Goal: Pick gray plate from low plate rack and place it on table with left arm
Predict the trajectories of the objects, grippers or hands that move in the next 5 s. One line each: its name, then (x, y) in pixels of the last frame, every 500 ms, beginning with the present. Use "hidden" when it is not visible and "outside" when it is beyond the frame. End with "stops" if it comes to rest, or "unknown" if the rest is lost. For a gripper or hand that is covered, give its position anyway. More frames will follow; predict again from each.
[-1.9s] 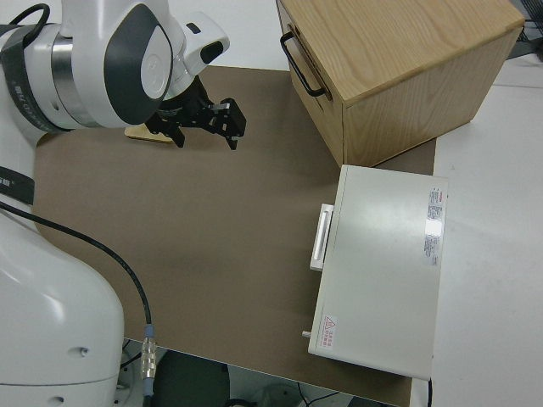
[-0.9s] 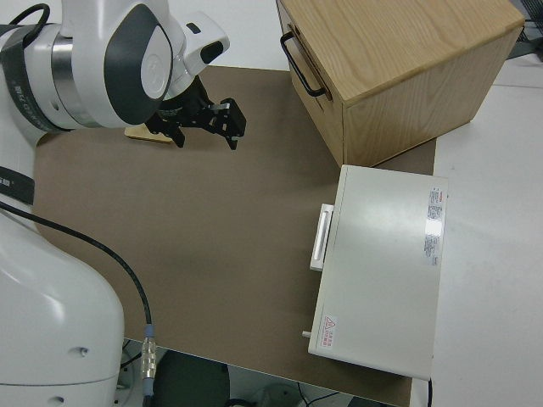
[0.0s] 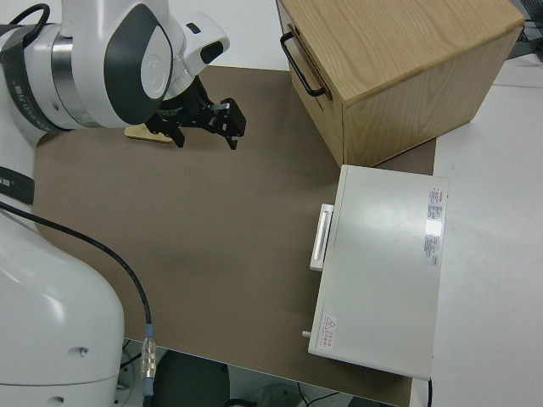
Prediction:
gray plate: hidden hidden hidden hidden hidden (21, 207) (27, 207) (32, 208) stops

